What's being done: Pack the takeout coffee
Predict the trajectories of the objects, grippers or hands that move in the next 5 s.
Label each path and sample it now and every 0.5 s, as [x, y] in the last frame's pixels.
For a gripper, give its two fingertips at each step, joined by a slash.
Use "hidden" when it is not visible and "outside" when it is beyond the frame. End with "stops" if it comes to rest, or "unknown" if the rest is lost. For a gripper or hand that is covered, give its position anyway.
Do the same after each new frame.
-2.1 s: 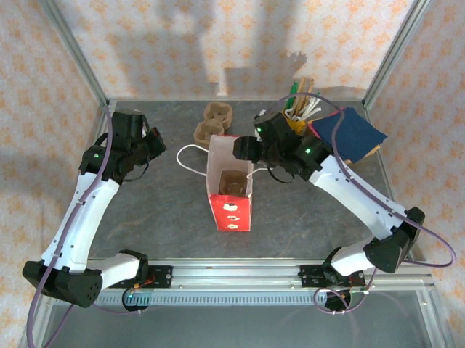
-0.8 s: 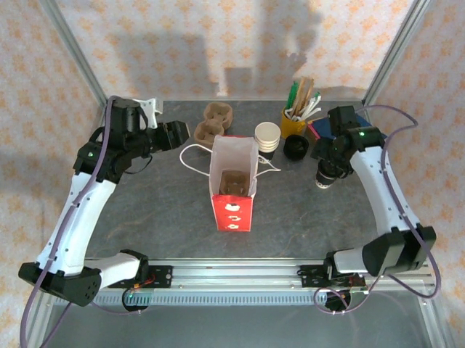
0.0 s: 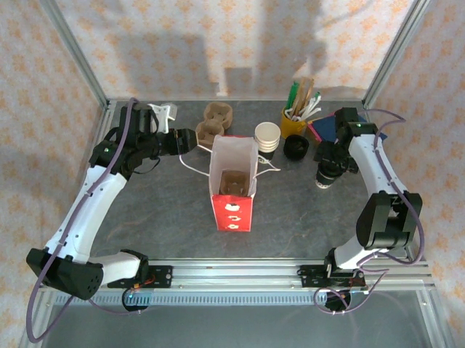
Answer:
black lidded coffee cup: [327, 175] [327, 175] [327, 175] [327, 174] [328, 174] [328, 174] [324, 174] [312, 176] [294, 180] [282, 163] [268, 138]
robot's right gripper: [321, 161]/[346, 168] [323, 162]/[344, 168] [322, 163]/[344, 170] [322, 164]/[342, 170] [322, 162]/[343, 169] [323, 163]/[342, 169] [323, 163]/[341, 169] [306, 164]/[324, 168] [288, 173]/[306, 176] [278, 153]/[296, 156] [280, 117]/[298, 122]

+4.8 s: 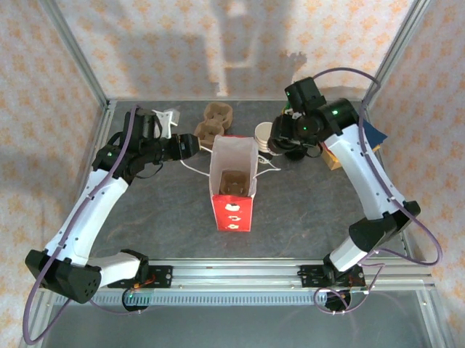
black lidded coffee cup: [278, 144] [254, 128] [223, 151] [226, 157] [229, 164] [232, 168] [235, 171] [239, 176] [243, 182] [241, 187] [240, 191]
red paper bag: [233, 182] [233, 182] [232, 182] [232, 182] [233, 182] [236, 182] [242, 183] stops
robot's left gripper: [187, 145]/[199, 144] [187, 149]/[199, 147] [182, 151]/[195, 148] [153, 146]/[171, 144] [169, 188]/[181, 188] [194, 197]/[204, 197] [212, 199]/[221, 200] [219, 203]/[228, 205] [214, 202]/[224, 205] stops
robot's right gripper: [278, 134]/[297, 138] [256, 120]/[274, 124] [224, 145]/[242, 147] [224, 155]/[243, 156] [225, 161]/[244, 161] [227, 162]/[245, 163] [228, 164]/[246, 164] [234, 170]/[253, 169] [237, 175]/[255, 173] [235, 179]/[253, 177] [234, 184]/[252, 181]

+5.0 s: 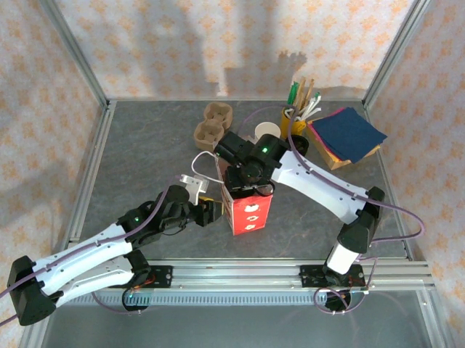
robot's right gripper: [234, 184]/[252, 181] [236, 188]/[253, 185] [236, 191]/[252, 188] [236, 190]/[253, 186] [239, 190]/[254, 186] [237, 191]/[253, 187] [237, 191]/[253, 187] [237, 191]/[253, 187] [239, 190]/[255, 187] [239, 191]/[255, 188] [237, 195]/[253, 191]

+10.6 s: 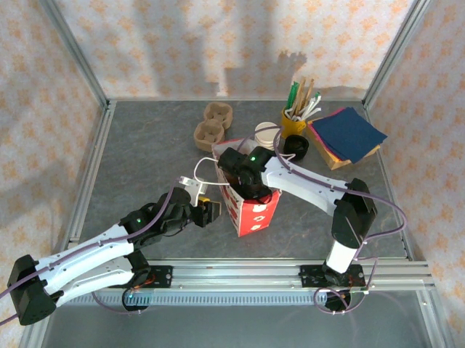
robot's right gripper: [241, 205]/[256, 201] [241, 205]/[256, 201] [241, 205]/[257, 201] [242, 205]/[257, 201] [242, 205]/[257, 201] [241, 204]/[256, 200] [240, 204]/[256, 200] [234, 204]/[255, 199] [231, 204]/[255, 197] [231, 202]/[255, 195] [230, 198]/[253, 192]

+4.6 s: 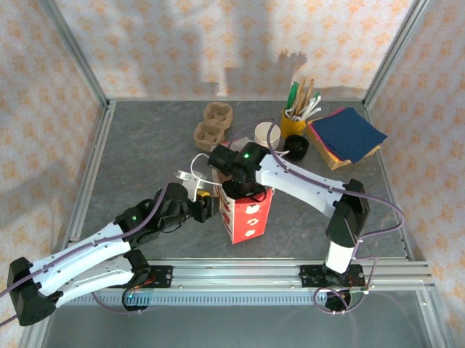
robot's left gripper: [209, 194]/[220, 198] [209, 194]/[220, 198] [209, 194]/[220, 198] [208, 194]/[220, 198] [209, 194]/[220, 198] [209, 193]/[220, 197] [208, 192]/[220, 196] [200, 190]/[213, 194] [182, 188]/[196, 190] [152, 181]/[169, 177] [150, 170]/[167, 163]
robot's right gripper: [231, 202]/[255, 195] [230, 198]/[253, 192] [232, 199]/[251, 193] [228, 192]/[249, 185] [222, 173]/[244, 168] [227, 144]/[252, 142] [252, 121]/[277, 123] [291, 102]/[316, 108] [312, 94]/[335, 102] [307, 101]/[326, 107] [299, 94]/[314, 97]

